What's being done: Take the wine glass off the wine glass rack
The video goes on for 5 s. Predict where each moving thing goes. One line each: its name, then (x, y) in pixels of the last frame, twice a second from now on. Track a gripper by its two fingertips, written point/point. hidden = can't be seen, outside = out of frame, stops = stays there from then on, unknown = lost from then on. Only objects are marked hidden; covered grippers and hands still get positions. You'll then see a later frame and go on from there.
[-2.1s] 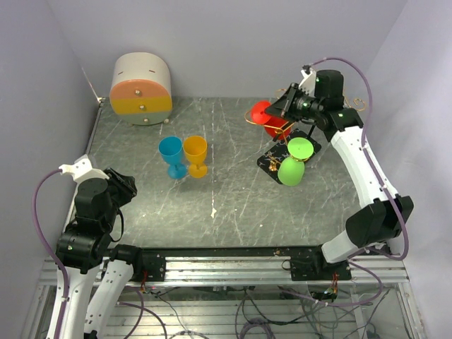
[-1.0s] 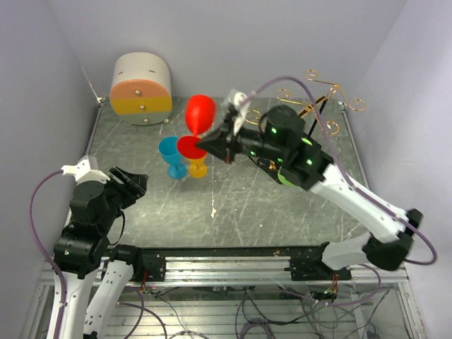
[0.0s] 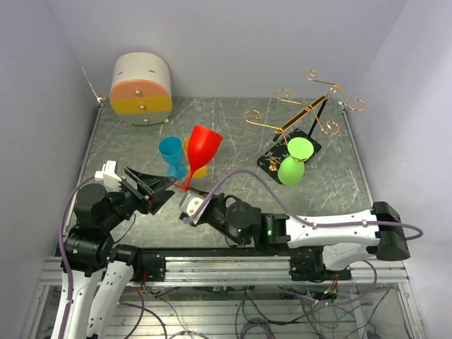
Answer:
red wine glass: (201, 151) (197, 156) (196, 164) (194, 168) (190, 174) (189, 177) (189, 177) (185, 176) (173, 180) (175, 180) (177, 179)
robot's left gripper: (173, 191)/(174, 178) (177, 191)/(177, 183) (179, 187)/(179, 187) (170, 186)/(170, 186) (162, 190)/(162, 190) (161, 191)/(161, 191) (161, 191)/(161, 191) (116, 187)/(124, 181) stops
robot's right gripper: (186, 188)/(187, 187) (181, 194)/(182, 193) (191, 201)/(195, 194) (239, 170)/(245, 164) (232, 113)/(237, 110) (204, 161)/(210, 152) (203, 165)/(204, 164) (202, 162)/(203, 162) (182, 169)/(183, 168) stops

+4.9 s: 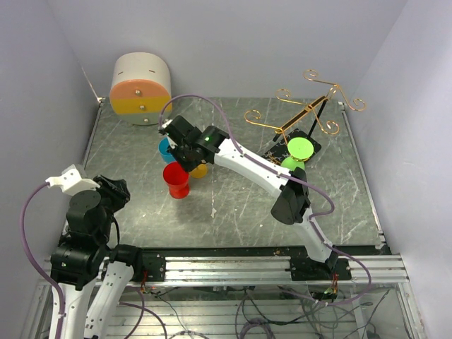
robot's right gripper: (185, 169)/(187, 167) (185, 171)/(188, 168) (188, 152)/(193, 148) (273, 125)/(288, 127) (309, 131)/(323, 136) (307, 93)/(323, 99) (337, 119)/(340, 122) (315, 144)/(320, 148) (312, 144)/(316, 148) (308, 143)/(311, 146) (306, 142)/(306, 143)

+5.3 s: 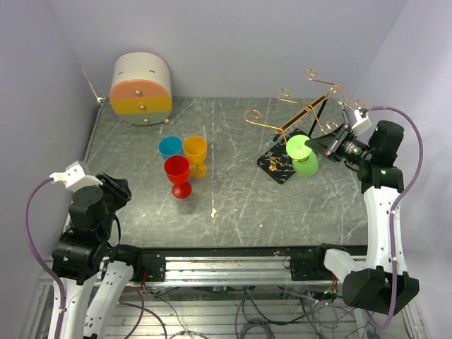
green wine glass: (302, 156) (304, 158) (303, 158) (299, 158) (301, 140) (306, 116) (291, 98) (248, 105) (228, 140) (221, 143) (213, 146)
robot's left gripper: (117, 185)/(125, 180) (117, 185)/(125, 180) (117, 185)/(125, 180) (117, 185)/(125, 180) (117, 185)/(125, 180) (117, 185)/(125, 180) (119, 185)/(128, 179) (138, 178)/(155, 166) (161, 183)/(169, 170) (178, 183)/(179, 169) (182, 186)/(182, 171)
robot's right gripper: (307, 142)/(307, 142) (308, 143)/(309, 144) (306, 148)/(307, 148) (304, 144)/(304, 145) (309, 128)/(309, 129) (315, 105)/(315, 105) (306, 90)/(307, 90) (235, 110)/(236, 109) (215, 162)/(216, 161) (201, 178)/(202, 177) (195, 183)/(195, 182)

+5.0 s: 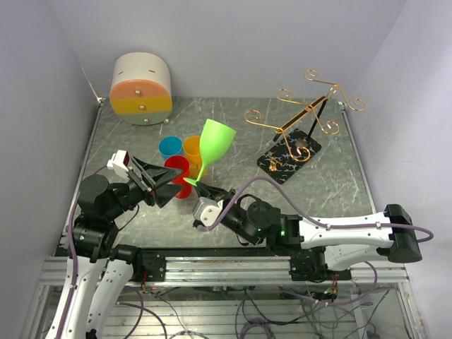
green wine glass: (214, 145) (203, 155) (199, 166) (198, 169) (192, 177) (191, 179) (193, 179) (209, 167) (213, 171) (208, 173) (205, 175)
robot's left gripper: (182, 186)/(182, 171) (184, 186)/(183, 177) (185, 185)/(185, 185) (179, 185)/(179, 185) (166, 187)/(166, 187) (165, 189)/(165, 189) (163, 188)/(163, 188) (136, 183)/(144, 178) (128, 182)/(137, 177) stops
robot's right gripper: (195, 183)/(196, 182) (184, 192)/(185, 191) (185, 208)/(188, 200) (234, 194)/(235, 193) (239, 141)/(240, 141) (209, 162)/(217, 151) (205, 168)/(205, 167) (224, 156)/(225, 155) (225, 162)/(225, 161) (217, 170)/(218, 170) (214, 165)/(215, 165)

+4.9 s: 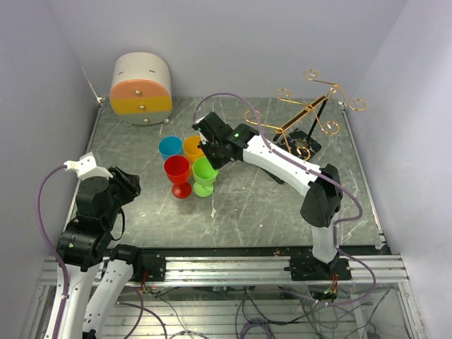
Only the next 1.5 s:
robot's right gripper: (214, 165)/(215, 165) (213, 166)/(214, 165) (210, 165)/(215, 162) (208, 154)/(231, 140)

